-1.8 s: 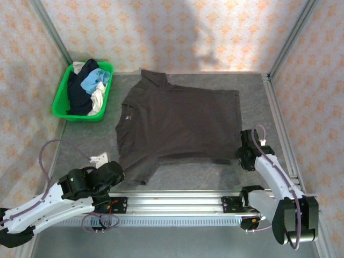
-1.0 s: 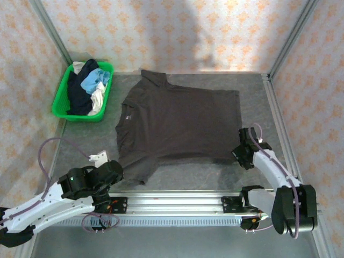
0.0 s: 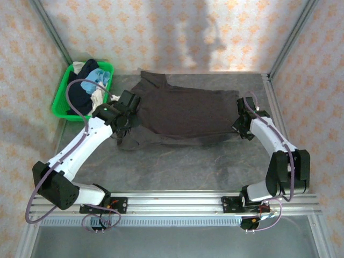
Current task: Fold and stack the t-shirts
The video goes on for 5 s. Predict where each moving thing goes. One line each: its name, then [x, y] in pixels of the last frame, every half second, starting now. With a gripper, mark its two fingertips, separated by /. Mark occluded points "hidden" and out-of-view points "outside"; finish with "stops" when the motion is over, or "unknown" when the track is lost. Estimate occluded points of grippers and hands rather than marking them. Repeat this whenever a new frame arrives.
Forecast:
robot's left gripper: [127, 121]/[127, 121] [127, 110]/[127, 110] [122, 111]/[122, 111] [112, 137]/[112, 137] [117, 125]/[117, 125] [122, 112]/[122, 112] [122, 105]/[131, 106] [110, 125]/[123, 124] [115, 137]/[123, 136] [120, 137]/[120, 137] [117, 141]/[117, 141]
robot's right gripper: [244, 132]/[244, 132] [242, 125]/[242, 125] [242, 134]/[242, 134] [243, 151]/[243, 151] [242, 136]/[242, 136] [240, 130]/[243, 131] [240, 134]/[248, 139] [229, 135]/[237, 139] [230, 124]/[234, 126] [231, 128]/[239, 132] [232, 130]/[234, 130]

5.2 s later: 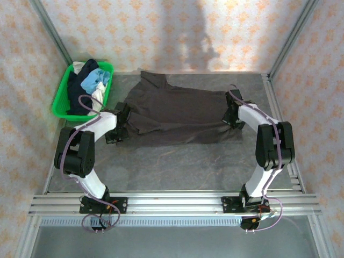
dark gray t-shirt: [175, 114] [176, 114] [176, 114] [178, 116] [178, 118] [176, 120] stops
robot's left gripper: [116, 141]/[116, 141] [112, 143]/[121, 141] [120, 141]/[122, 141] [118, 138]/[118, 138] [115, 140]/[115, 140] [114, 144]/[114, 144] [105, 137]/[115, 133] [126, 135]/[133, 133] [130, 133]/[137, 131] [136, 125]/[136, 125] [148, 113]/[148, 113]
robot's right gripper: [233, 124]/[233, 124] [232, 123]/[239, 127] [232, 138]/[241, 143] [239, 142]/[240, 142] [242, 149]/[248, 153] [246, 147]/[250, 150] [245, 138]/[255, 146] [239, 137]/[249, 144] [238, 138]/[247, 146] [238, 138]/[247, 146] [234, 139]/[243, 145]

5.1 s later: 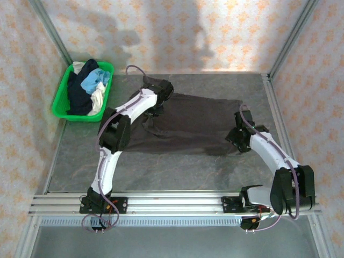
robot's left gripper: [147, 113]/[151, 114] [124, 106]/[138, 104] [111, 141]/[120, 137] [116, 139]/[116, 139] [116, 139]/[116, 139] [115, 139]/[116, 139] [114, 139]/[114, 139] [114, 140]/[114, 140] [113, 143]/[113, 143] stops
robot's right gripper: [231, 139]/[241, 145] [183, 133]/[194, 133] [142, 127]/[152, 124] [152, 121]/[152, 121] [164, 111]/[167, 111] [176, 120]/[184, 119] [214, 140]/[222, 141] [230, 141]/[237, 145] [233, 143]/[239, 146] [240, 144]/[240, 144] [242, 153]/[242, 153]

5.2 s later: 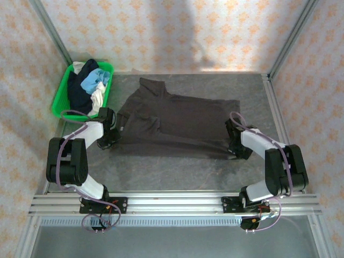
robot's left gripper: [113, 143]/[113, 143] [113, 143]/[113, 143] [113, 143]/[113, 143] [113, 144]/[113, 144] [113, 144]/[113, 144] [113, 144]/[113, 144] [113, 144]/[113, 144] [105, 145]/[114, 140] [121, 142]/[134, 136] [112, 152]/[125, 144] [120, 97]/[133, 91]
robot's right gripper: [242, 155]/[242, 155] [238, 137]/[245, 141] [242, 138]/[242, 138] [233, 136]/[240, 140] [237, 138]/[237, 138] [244, 135]/[245, 136] [242, 143]/[244, 144] [231, 133]/[241, 140] [224, 147]/[233, 153] [233, 143]/[243, 151] [233, 102]/[244, 109]

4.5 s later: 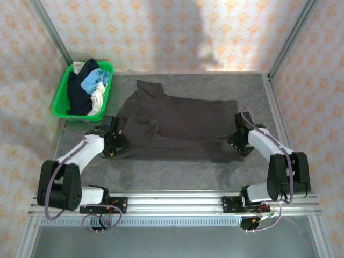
dark gray t-shirt: [171, 127] [171, 127] [171, 127] [171, 127] [172, 127] [172, 127] [173, 131] [174, 137] stops
robot's left gripper: [113, 152]/[125, 144] [120, 97]/[133, 91] [128, 86]/[140, 80] [132, 86]/[140, 80] [142, 83]/[142, 83] [137, 66]/[137, 66] [125, 104]/[125, 104] [123, 125]/[123, 125] [123, 130]/[123, 130] [123, 122]/[123, 122] [119, 103]/[119, 103]
robot's right gripper: [233, 144]/[243, 152] [233, 102]/[244, 109] [230, 95]/[239, 100] [230, 101]/[238, 104] [231, 102]/[233, 103] [236, 97]/[236, 97] [237, 119]/[238, 120] [236, 124]/[245, 129] [235, 135]/[244, 141] [239, 129]/[239, 129] [241, 117]/[241, 117]

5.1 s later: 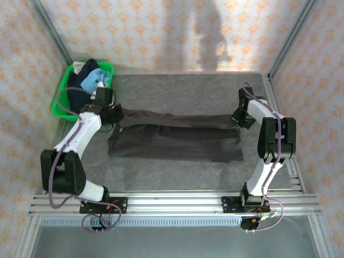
robot's left gripper: [118, 116]/[118, 116] [117, 136]/[117, 136] [120, 142]/[120, 142] [118, 153]/[121, 151] [119, 140]/[129, 137] [141, 146]/[144, 146] [149, 155]/[153, 156] [142, 137]/[151, 136] [150, 145]/[150, 145] [150, 155]/[159, 154] [129, 116]/[140, 112]
robot's right gripper: [241, 125]/[241, 125] [241, 135]/[241, 135] [244, 133]/[248, 136] [233, 135]/[237, 137] [238, 139]/[243, 142] [240, 139]/[244, 142] [240, 138]/[245, 141] [232, 132]/[238, 136] [230, 133]/[236, 136] [231, 133]/[237, 136] [236, 124]/[242, 127]

